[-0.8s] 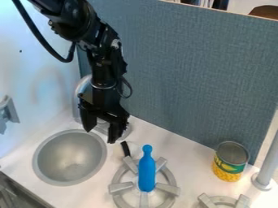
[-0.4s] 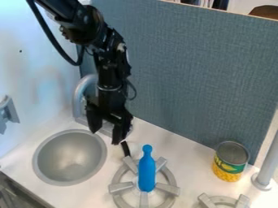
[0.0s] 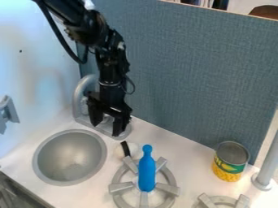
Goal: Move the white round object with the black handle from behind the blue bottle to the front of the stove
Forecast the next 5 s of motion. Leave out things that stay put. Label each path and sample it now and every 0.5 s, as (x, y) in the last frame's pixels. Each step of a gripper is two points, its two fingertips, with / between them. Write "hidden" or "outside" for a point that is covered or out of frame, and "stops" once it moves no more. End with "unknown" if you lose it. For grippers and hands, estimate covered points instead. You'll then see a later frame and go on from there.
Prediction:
white round object with black band: (126, 150) (126, 150) (128, 149) (128, 149) (127, 149) (123, 133) (122, 120) (138, 149) (154, 177) (149, 182) hidden
black robot gripper: (95, 126)/(115, 136) (103, 135)/(123, 144) (112, 142)/(132, 150) (116, 150)/(134, 155) (117, 154)/(133, 158) (112, 138)/(130, 143) (111, 122)/(129, 131) (128, 150)/(145, 163) (144, 179)/(161, 195) (138, 182)/(152, 200) outside

